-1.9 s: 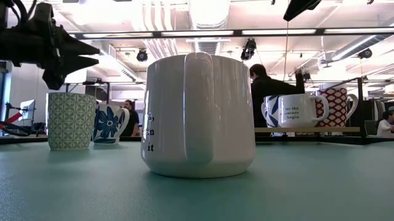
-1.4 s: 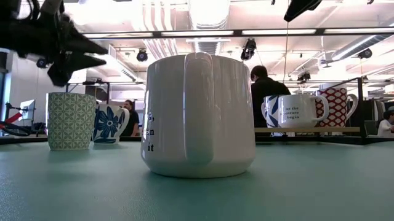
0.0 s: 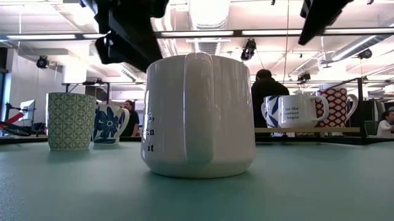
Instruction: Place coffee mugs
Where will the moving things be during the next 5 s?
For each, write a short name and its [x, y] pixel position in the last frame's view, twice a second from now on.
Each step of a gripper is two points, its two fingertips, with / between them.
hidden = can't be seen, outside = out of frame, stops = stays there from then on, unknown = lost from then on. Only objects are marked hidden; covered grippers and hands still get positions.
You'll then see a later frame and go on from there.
large white mug with black lettering: [198, 115] [198, 115] [178, 116] [193, 120] [229, 114] [256, 125] [259, 126] [256, 122] [249, 119] [249, 122] [256, 123]
robot's left gripper: [157, 74]/[161, 65] [163, 90]/[167, 82] [177, 99]/[180, 94] [199, 99]/[199, 99] [236, 88]/[236, 88] [263, 112]/[263, 112] [263, 111]/[264, 111] [235, 115]/[238, 114] [238, 119]/[239, 119] [255, 111]/[255, 111] [264, 107]/[263, 107]
robot's right gripper: [304, 61]/[303, 62] [320, 88]/[320, 89] [324, 93]/[324, 93] [326, 93]/[325, 93] [327, 91]/[325, 91] stops

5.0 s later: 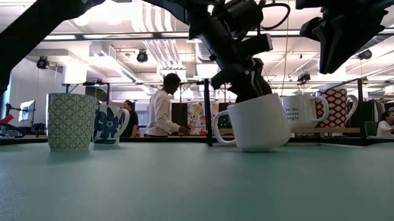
large white mug with black lettering: [256, 123] [257, 124] [257, 126] [257, 126] [257, 126] [259, 125] [262, 118] [259, 104] [257, 100] [257, 111] [256, 112]
robot's left gripper: [264, 107]/[263, 107] [261, 106]/[264, 107] [251, 87]/[253, 86] [195, 73]/[197, 71] [173, 71]/[176, 68] [172, 66]/[175, 63] [172, 66]/[175, 63] stops
robot's right gripper: [329, 91]/[325, 91] [329, 91]/[324, 91] [306, 98]/[302, 97] [288, 107]/[284, 106] [282, 114]/[272, 112] [276, 135]/[270, 133] [287, 132]/[286, 132] [262, 104]/[262, 104] [256, 105]/[256, 105] [255, 116]/[255, 116] [250, 108]/[251, 108]

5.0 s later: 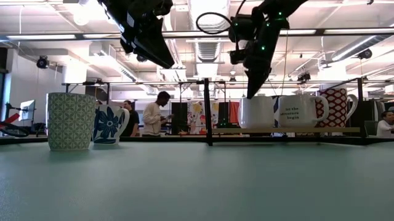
robot's right gripper: [250, 108]/[251, 108] [263, 110]/[262, 110] [262, 111]/[262, 111] [257, 110]/[257, 110] [254, 110]/[254, 109] [252, 109]/[252, 108] [251, 108]/[251, 108] [249, 106]/[249, 106] [252, 105]/[252, 105] [252, 114]/[252, 114] [253, 116]/[253, 116]

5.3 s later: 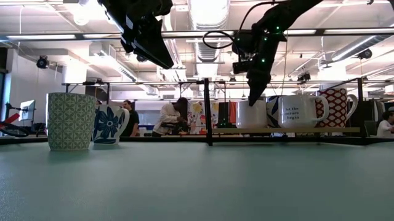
green geometric patterned mug: [71, 122] [71, 122] [71, 122] [71, 122] [74, 121] [110, 118] [171, 114] [209, 109] [219, 111] [218, 118] [221, 122]
robot's left gripper: [170, 69]/[172, 67] [158, 77]/[161, 75] [85, 91]/[87, 92] [77, 93]/[78, 94] [79, 109]/[79, 109] [116, 101]/[116, 101] [185, 100]/[185, 100] [217, 94]/[217, 94] [224, 97]/[224, 97] [220, 105]/[220, 105] [219, 100]/[221, 99]
robot's right gripper: [252, 115]/[252, 115] [254, 97]/[254, 98] [258, 89]/[258, 89] [262, 84]/[261, 85] [269, 85]/[269, 86] [278, 81]/[277, 82] [286, 58]/[285, 59] [298, 69]/[297, 70] [296, 74]/[295, 75] [294, 74]/[293, 75] [287, 73]/[286, 74]

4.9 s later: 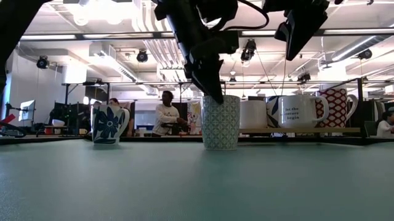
green geometric patterned mug: [221, 122] [221, 122] [221, 122] [221, 122] [226, 120] [235, 106] [235, 94] [231, 98] [226, 105] [225, 110] [224, 111]
robot's left gripper: [219, 104]/[221, 103] [196, 69]/[197, 66] [141, 75]/[142, 73] [114, 98]/[115, 97] [115, 98]/[116, 98] [117, 97]/[118, 97] [119, 96]/[120, 96] [124, 94]/[125, 94] [132, 85]/[134, 85] [137, 80]/[139, 80] [135, 81]/[137, 81]
robot's right gripper: [291, 73]/[290, 74] [268, 77]/[267, 78] [247, 86]/[246, 86] [225, 105]/[222, 103] [231, 125]/[229, 122] [243, 107]/[243, 107] [242, 91]/[241, 91] [238, 99]/[237, 99] [231, 106]/[230, 106] [228, 112]/[228, 111] [229, 112]/[228, 112]

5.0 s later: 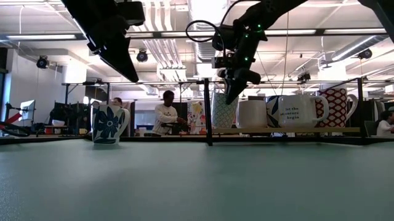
robot's left gripper: [135, 81]/[137, 81] [136, 81]/[137, 81] [135, 82]/[137, 82] [135, 81]/[137, 82] [135, 82]/[136, 82] [135, 82]/[136, 82] [134, 82]/[136, 82] [134, 82]/[136, 82] [119, 94]/[123, 95] [94, 98]/[95, 96] outside
robot's right gripper: [229, 112]/[228, 112] [227, 107]/[225, 106] [227, 106]/[226, 105] [227, 106]/[227, 106] [227, 106]/[226, 106] [226, 106]/[226, 105] [225, 105]/[225, 105] [230, 100]/[229, 98] [247, 84]/[247, 85] [277, 69]/[275, 72] [312, 84]/[306, 87]

